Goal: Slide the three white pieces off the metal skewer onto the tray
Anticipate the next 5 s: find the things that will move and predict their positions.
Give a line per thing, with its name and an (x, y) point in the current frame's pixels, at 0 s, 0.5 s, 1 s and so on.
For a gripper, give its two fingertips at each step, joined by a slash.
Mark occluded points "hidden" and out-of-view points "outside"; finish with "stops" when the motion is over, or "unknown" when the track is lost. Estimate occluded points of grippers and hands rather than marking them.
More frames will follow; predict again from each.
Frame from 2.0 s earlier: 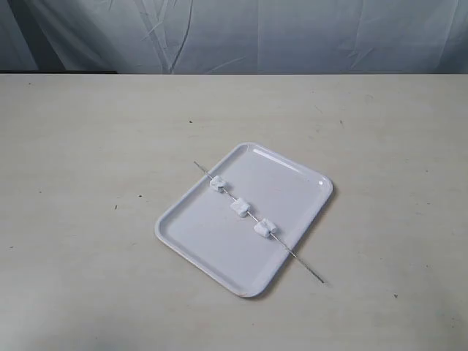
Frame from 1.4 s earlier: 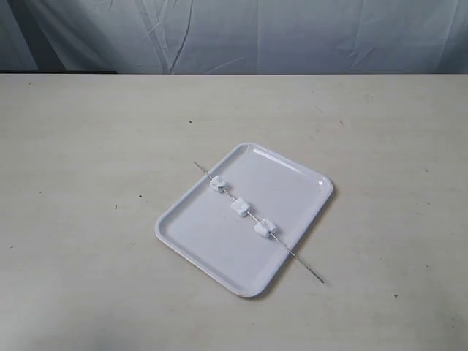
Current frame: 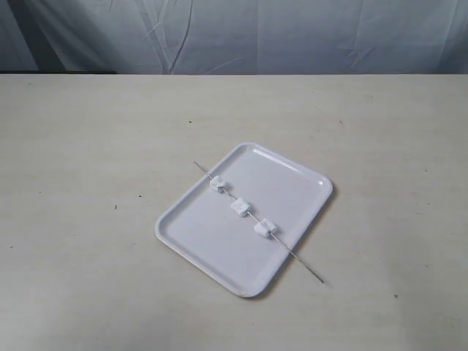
metal skewer: (259, 222) (259, 222) (259, 222) (259, 222) (259, 222) (259, 222) (254, 227) (254, 216) (230, 167) (191, 163) (178, 158)
soft white piece: (217, 184) (217, 184) (217, 184) (217, 184) (217, 184) (217, 184) (210, 188) (211, 175) (187, 118) (144, 107) (131, 100)
soft white piece: (240, 207) (240, 207) (240, 207) (240, 207) (240, 207) (240, 207) (233, 211) (234, 200) (211, 148) (171, 142) (159, 137)
soft white piece: (265, 228) (265, 228) (265, 228) (265, 228) (265, 228) (265, 228) (259, 231) (260, 222) (238, 176) (199, 174) (188, 171)
robot's left gripper: outside outside outside (33, 190)/(33, 190) (70, 214)/(87, 214) (78, 215)/(94, 214) (75, 198)/(92, 197) (102, 192)/(115, 185) (124, 166)/(132, 155) (116, 130)/(125, 119) (118, 126)/(125, 113)
robot's right gripper: outside outside (371, 198)/(394, 191) (311, 236)/(332, 226) (300, 259)/(318, 248) (292, 273)/(309, 262) (288, 272)/(289, 271) (292, 266)/(293, 265) (263, 216)/(264, 216) (221, 225)/(222, 225) (212, 222)/(213, 222)

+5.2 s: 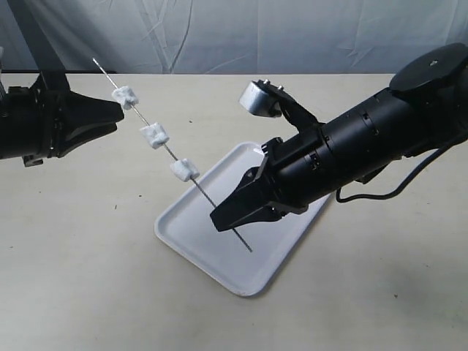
metal skewer: (173, 156) (176, 160) (178, 164) (207, 149) (253, 120) (256, 125) (251, 138) (241, 139) (225, 116) (218, 104) (217, 105)
soft white piece: (125, 97) (119, 91) (112, 85) (142, 116) (196, 173) (214, 217) stops
soft white piece: (154, 135) (156, 138) (157, 141) (188, 127) (238, 102) (241, 108) (236, 118) (226, 117) (205, 88) (196, 72) (187, 62)
soft white piece: (184, 170) (185, 173) (187, 176) (215, 160) (260, 132) (264, 137) (258, 148) (246, 147) (226, 120) (217, 104) (222, 112)
robot's left gripper: (117, 123)/(125, 111) (116, 98)/(123, 84) (117, 89)/(118, 87) (79, 50)/(80, 48) (199, 163)/(200, 163) (209, 160)/(229, 150) (221, 126)/(237, 117) (211, 117)/(228, 108) (193, 93)/(213, 72) (189, 76)/(201, 58) (188, 64)/(190, 61)
robot's right gripper: (211, 221)/(212, 221) (210, 225)/(211, 225) (208, 224)/(209, 224) (246, 261)/(247, 260) (278, 179)/(279, 178) (285, 183)/(286, 182) (279, 197)/(280, 196) (265, 195)/(266, 195) (237, 153)/(238, 153) stops

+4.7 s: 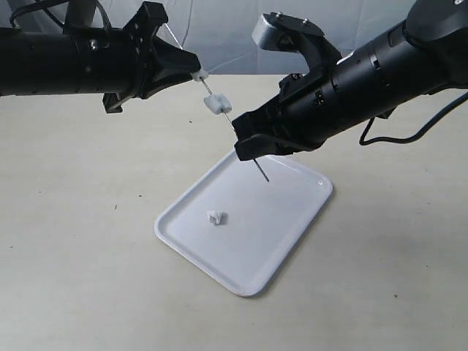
metal skewer: (218, 104) (216, 106) (233, 159) (260, 127) (266, 93) (239, 71) (218, 61) (198, 64) (190, 66) (200, 92) (266, 112)
soft white piece: (197, 72) (181, 56) (107, 26) (186, 149) (233, 222) stops
soft white piece: (218, 104) (225, 118) (240, 165) (268, 134) (271, 100) (240, 73) (216, 58) (196, 58) (188, 60) (175, 30) (178, 38)
robot's left gripper: (195, 72)/(201, 63) (177, 51)/(179, 48) (110, 20)/(112, 18) (217, 123)/(219, 122) (240, 104)/(254, 84) (177, 82)/(187, 62) (179, 72)/(188, 52) (181, 71)/(189, 51) (186, 60)/(186, 59) (182, 52)/(183, 51) outside
robot's right gripper: (236, 151)/(237, 151) (245, 170)/(246, 170) (270, 212)/(270, 212) (306, 162)/(307, 162) (294, 152)/(296, 152) (251, 121)/(252, 121) (222, 101)/(223, 101) (199, 116)/(200, 117) (196, 115)/(197, 115) (193, 117)/(194, 117) (260, 221)/(261, 220)

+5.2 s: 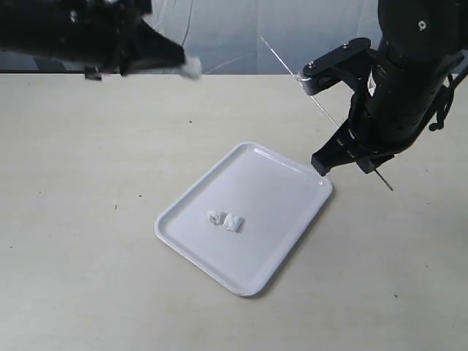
metal skewer: (326, 113) (303, 135) (271, 178) (266, 181) stops
soft white piece: (191, 67) (216, 254) stops
robot's left gripper: (182, 53)/(183, 53) (199, 163)/(202, 163) (142, 93)/(142, 93) (100, 69)/(100, 69) (21, 112)/(21, 112) outside outside outside outside outside outside
robot's right gripper: (358, 171)/(360, 170) (345, 184)/(346, 183) (313, 216)/(313, 215) (300, 222)/(310, 212) (256, 152)/(271, 143) (288, 132)/(306, 120) (370, 95)/(393, 86) (435, 95)/(461, 87) (436, 99)/(462, 91) outside outside

